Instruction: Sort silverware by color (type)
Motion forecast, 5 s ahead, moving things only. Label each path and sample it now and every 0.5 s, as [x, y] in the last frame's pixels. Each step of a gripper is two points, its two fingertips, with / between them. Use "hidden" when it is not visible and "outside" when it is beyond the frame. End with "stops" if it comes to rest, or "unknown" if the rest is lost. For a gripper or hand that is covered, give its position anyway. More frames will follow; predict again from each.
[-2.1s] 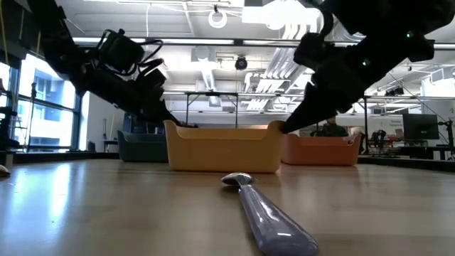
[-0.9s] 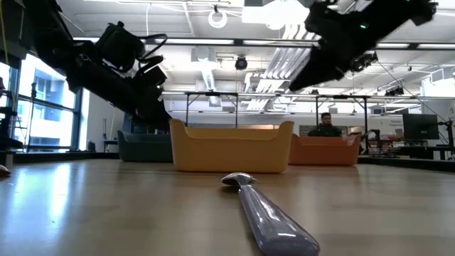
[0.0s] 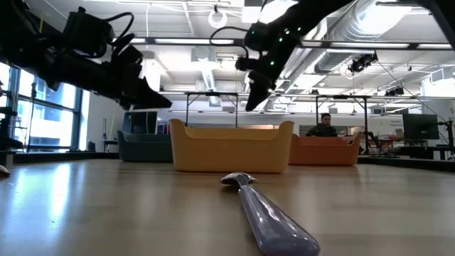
robot's right gripper: [247, 110]/[249, 110] [235, 130]/[242, 133] [226, 145]/[236, 147] [227, 162]/[236, 163] [238, 157]/[238, 157] [233, 104]/[233, 104] [232, 120]/[232, 120] [236, 153]/[236, 153] [231, 120]/[230, 117] [271, 103]/[271, 103] [263, 97]/[277, 110]

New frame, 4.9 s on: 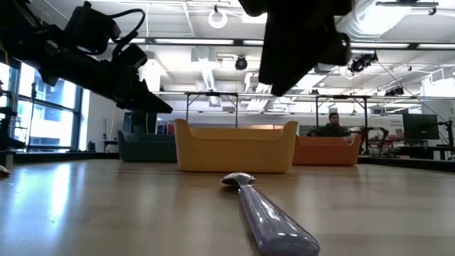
purple-handled spoon: [266, 212] [266, 212] [316, 199] [281, 184] [191, 108] [162, 46] [227, 6] [226, 9] [222, 12] [208, 27] [173, 64]
robot's left gripper: [172, 111]/[172, 111] [167, 118]/[167, 118] [165, 121]/[165, 121] [163, 116]/[163, 116] [162, 93]/[162, 92] [165, 75]/[163, 72] [186, 36]/[180, 27] [228, 16]/outside [237, 13]/[235, 8] [217, 37]/[217, 36] [157, 78]/[157, 79]
robot's right gripper: [268, 85]/[275, 94] [239, 144]/[264, 157] [238, 193]/[258, 200] [231, 181]/[232, 181] [135, 58]/[135, 58] [134, 21]/[134, 21] outside outside outside [233, 1]/[235, 3] [241, 37]/[244, 38]

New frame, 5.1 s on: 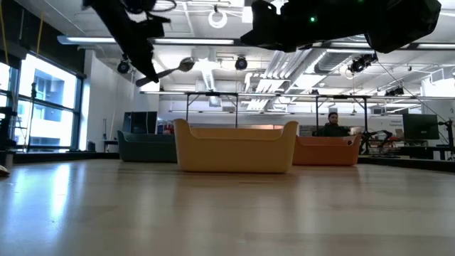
purple-handled spoon: [166, 73] [161, 124] [152, 144] hidden hidden hidden hidden hidden hidden hidden hidden
gold metal spoon: [2, 171] [2, 171] [2, 171] [2, 171] [2, 171] [2, 171] [2, 171] [2, 171] [3, 171] [6, 168] [89, 110]
robot's left gripper: [157, 81]/[157, 81] [147, 124]/[147, 125] [149, 140]/[149, 140] [149, 141]/[148, 143] [155, 119]/[154, 120] [116, 89]/[116, 89] outside outside outside outside [108, 95]/[108, 95]
robot's right gripper: [243, 39]/[243, 39] [242, 39]/[242, 39] [242, 39]/[242, 39] [242, 40]/[242, 40] [242, 47]/[242, 47] [246, 66]/[246, 66] [255, 73]/[255, 73] [256, 70]/[256, 70] [256, 71]/[256, 71] [255, 69]/[255, 69] [253, 56]/[253, 56]

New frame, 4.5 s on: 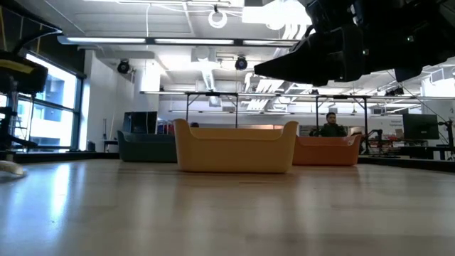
gold metal spoon: [6, 168] [89, 110] [158, 68] [205, 50] [237, 42] [258, 56] [292, 88] [313, 127] hidden hidden hidden
robot's left gripper: outside [108, 95]/[108, 95] [189, 50]/[189, 50] [233, 20]/[233, 20] [246, 22]/[246, 22] [229, 40]/[232, 31] [198, 43]/[199, 33] [193, 41]/[194, 31] [193, 42]/[194, 32] [194, 44]/[194, 35] [193, 52]/[192, 51]
robot's right gripper: [255, 69]/[255, 69] [253, 56]/[253, 56] [221, 56]/[221, 58] [221, 31]/[227, 42] [226, 37]/[228, 39] [240, 50]/[240, 50] [294, 101]/[294, 101] [312, 136]/[312, 136] [319, 153]/[319, 152] [318, 157]/[319, 154] [298, 128]/[299, 127]

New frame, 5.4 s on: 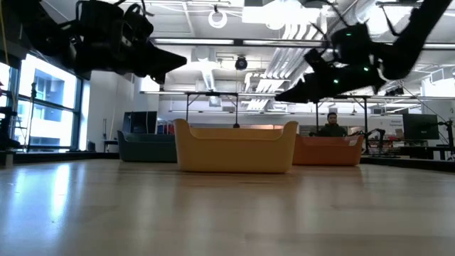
robot's left gripper: [187, 61]/[187, 61] [166, 71]/[166, 71] [143, 71]/[143, 71] [128, 71]/[128, 71] [120, 59]/[120, 59] [125, 65]/[125, 65] [126, 66]/[126, 66] [126, 75]/[126, 75] stops
robot's right gripper: [274, 100]/[274, 100] [294, 91]/[294, 91] [310, 86]/[310, 86] [312, 81]/[312, 81] [322, 71]/[322, 71] [335, 63]/[335, 63] [345, 67]/[345, 67] [346, 80]/[346, 80] stops

